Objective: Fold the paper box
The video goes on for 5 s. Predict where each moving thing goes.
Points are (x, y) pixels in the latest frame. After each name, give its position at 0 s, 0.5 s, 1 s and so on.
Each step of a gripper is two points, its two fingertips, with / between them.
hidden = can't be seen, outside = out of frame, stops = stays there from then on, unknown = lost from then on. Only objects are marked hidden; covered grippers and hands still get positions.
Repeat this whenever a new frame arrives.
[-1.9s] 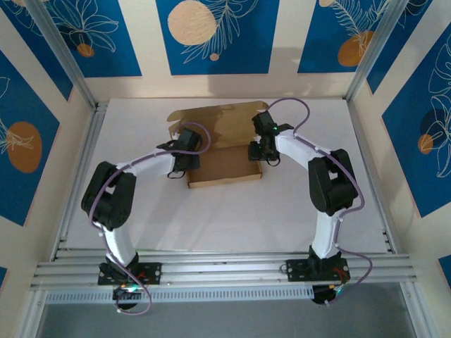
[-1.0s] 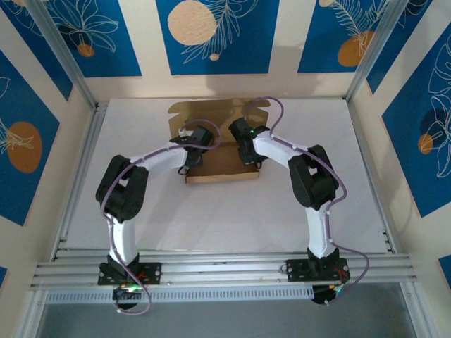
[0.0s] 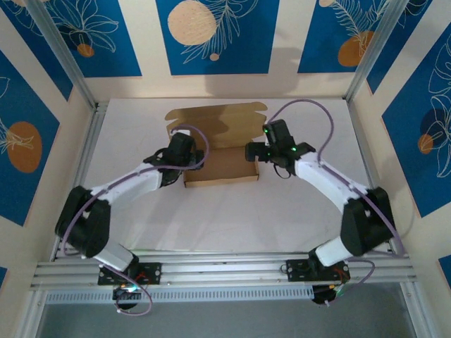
brown cardboard box: (218, 144) (218, 144) (219, 143) (220, 143) (221, 142) (219, 145) (222, 148) (225, 154) (227, 157) (228, 161) (229, 164)
robot's left gripper: (176, 154)/(198, 155) (158, 132)/(181, 137) (166, 121)/(181, 126) (174, 121)/(180, 123) (181, 122)/(183, 123) (183, 124)/(184, 124) (186, 127)/(188, 127) (188, 135)/(189, 135) (193, 138)/(196, 138) (193, 145)/(196, 146) (194, 153)/(196, 154)
robot's right gripper: (251, 151)/(275, 150) (262, 123)/(283, 115) (255, 124)/(272, 111) (251, 121)/(262, 112) (254, 120)/(257, 118) (256, 127)/(257, 127) (260, 129)/(261, 129) (262, 133)/(263, 134) (265, 138)/(266, 138) (266, 144)/(267, 144) (267, 149)/(268, 149)

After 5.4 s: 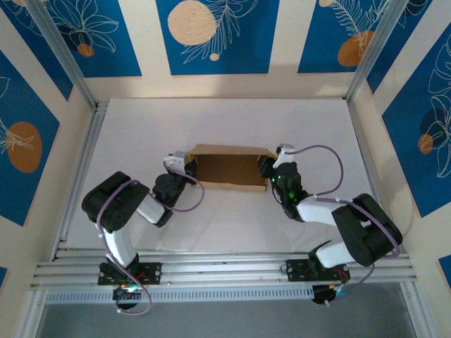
brown cardboard box: (230, 167) (233, 166) (234, 172) (235, 171) (235, 168) (237, 167) (239, 166) (237, 166) (240, 168) (241, 170) (240, 172)
robot's left gripper: (194, 155)/(195, 156) (196, 158)/(197, 158) (198, 158)/(199, 158) (197, 158)/(197, 158) (197, 158)/(198, 159) (198, 160)/(208, 163) (203, 165)/(217, 171) (200, 182)/(212, 189) (207, 187)/(217, 195) (208, 188)/(216, 196) (195, 163)/(210, 158)
robot's right gripper: (262, 153)/(268, 154) (254, 160)/(269, 160) (256, 174)/(270, 172) (259, 179)/(269, 179) (267, 175)/(268, 176) (252, 156)/(253, 156) (253, 161)/(253, 161) (250, 163)/(250, 163) (250, 159)/(251, 159) (246, 161)/(247, 161) (243, 173)/(243, 173)

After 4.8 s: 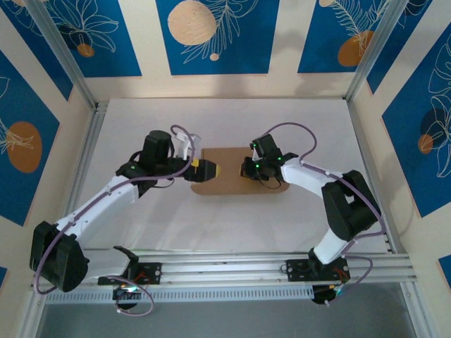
brown cardboard box: (240, 172) (240, 173) (238, 172) (236, 171) (235, 170) (234, 170) (234, 170) stops
robot's left gripper: (205, 165)/(219, 169) (190, 168)/(206, 160) (187, 180)/(202, 173) (189, 180)/(202, 174) (183, 175)/(196, 171) (184, 167)/(199, 163) (193, 179)/(204, 175) (195, 176)/(203, 173) (187, 170)/(199, 166) (195, 168)/(202, 165) (194, 166)/(197, 164)
robot's right gripper: (243, 171)/(244, 171) (242, 171)/(243, 171) (265, 157)/(273, 160) (268, 166)/(276, 169) (266, 167)/(272, 170) (267, 166)/(278, 171) (265, 169)/(273, 173) (264, 166)/(270, 169) (264, 163)/(275, 169) (263, 153)/(278, 164) (260, 154)/(273, 168)

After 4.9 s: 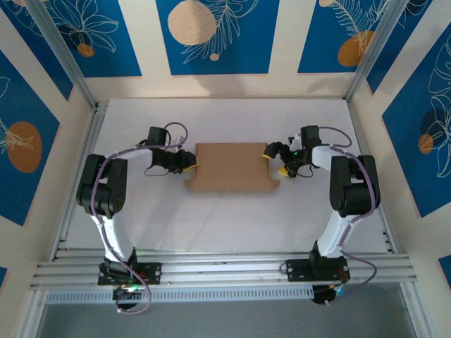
brown cardboard box: (232, 168) (230, 166) (226, 163) (228, 161) (228, 158) (226, 152) (225, 151) (221, 153) (231, 172) (235, 182) (235, 183)
robot's left gripper: (194, 166)/(198, 164) (194, 166)/(195, 164) (191, 164)/(192, 162) (178, 160)/(188, 155) (210, 167)/(222, 189) (210, 152)/(218, 172) (214, 153)/(218, 165) (210, 152)/(212, 165) (221, 164)/(221, 178) (229, 175)/(229, 188) (229, 175)/(230, 189)
robot's right gripper: (263, 156)/(277, 169) (252, 155)/(264, 168) (250, 154)/(254, 165) (252, 153)/(256, 161) (254, 150)/(257, 161) (255, 144)/(256, 156) (255, 145)/(256, 157) (261, 145)/(263, 163) (285, 141)/(292, 150) (265, 146)/(267, 151) (259, 159)/(260, 161)

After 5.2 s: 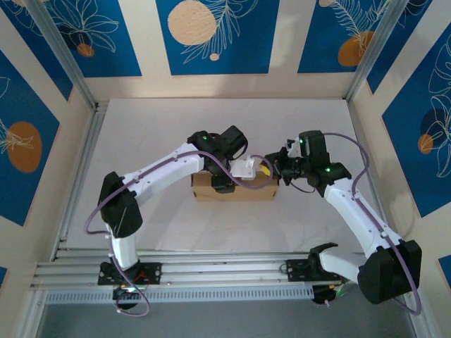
robot's left gripper: (229, 174)/(230, 189) (229, 174)/(230, 191) (231, 174)/(233, 192) (222, 165)/(229, 181) (226, 162)/(234, 179) (231, 155)/(237, 171) (236, 166)/(239, 175) (239, 169)/(239, 170) stops
robot's right gripper: (259, 164)/(260, 166) (258, 174)/(260, 175) (258, 172)/(259, 174) (257, 172)/(259, 174) (251, 159)/(258, 167) (262, 136)/(269, 143) (274, 148)/(286, 142) (276, 154)/(284, 142) (276, 166)/(283, 155) (278, 163)/(278, 162) (271, 164)/(272, 164)

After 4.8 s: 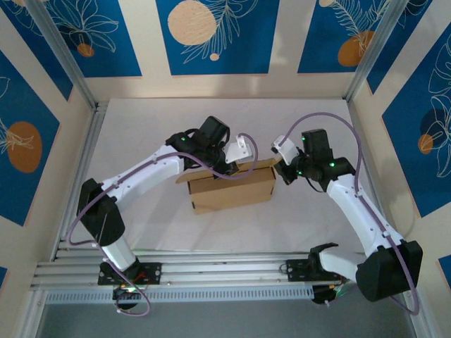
brown cardboard box: (231, 186) (236, 185) (238, 178) (240, 172) (240, 172) stops
robot's left gripper: (238, 167)/(238, 169) (240, 163)/(241, 166) (236, 156)/(241, 166) (206, 142)/(216, 155) (191, 140)/(203, 150) (191, 146)/(201, 154) (185, 150)/(200, 162) (186, 145)/(194, 158) (190, 149)/(195, 159) (195, 156)/(196, 157) (199, 156)/(199, 156)
robot's right gripper: (275, 165)/(275, 165) (276, 160)/(277, 160) (279, 158)/(280, 158) (277, 152)/(289, 153) (263, 137)/(276, 133) (243, 142)/(253, 139) (241, 140)/(251, 136) (236, 133)/(245, 128) (238, 135)/(248, 129) (242, 135)/(251, 130) (287, 137)/(298, 140)

